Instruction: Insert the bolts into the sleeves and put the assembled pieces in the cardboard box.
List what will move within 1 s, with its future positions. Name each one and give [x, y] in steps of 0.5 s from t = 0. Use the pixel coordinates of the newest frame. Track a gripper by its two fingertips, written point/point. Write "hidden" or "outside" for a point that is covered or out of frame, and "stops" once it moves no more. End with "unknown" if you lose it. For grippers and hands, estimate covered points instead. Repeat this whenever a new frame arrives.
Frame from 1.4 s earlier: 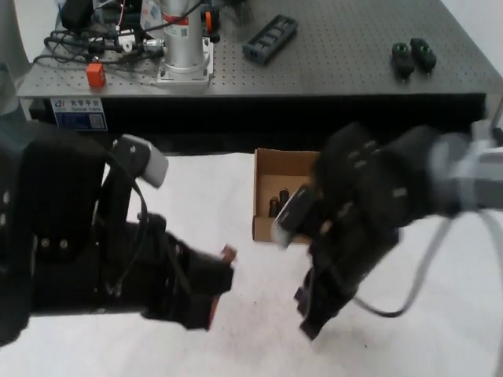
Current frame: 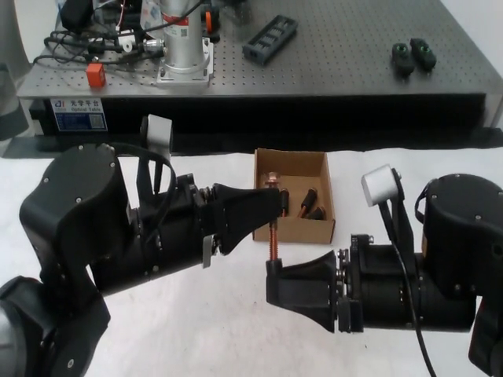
copper-colored bolt: [273, 217] [287, 232] [313, 172]
black sleeve: [273, 280] [286, 235] [312, 167]
left gripper: [280, 201]/[277, 207] [286, 200]/[283, 210] [247, 184]/[246, 196]
right gripper: [268, 289]/[270, 285] [279, 240]/[281, 243] [305, 167]/[307, 174]

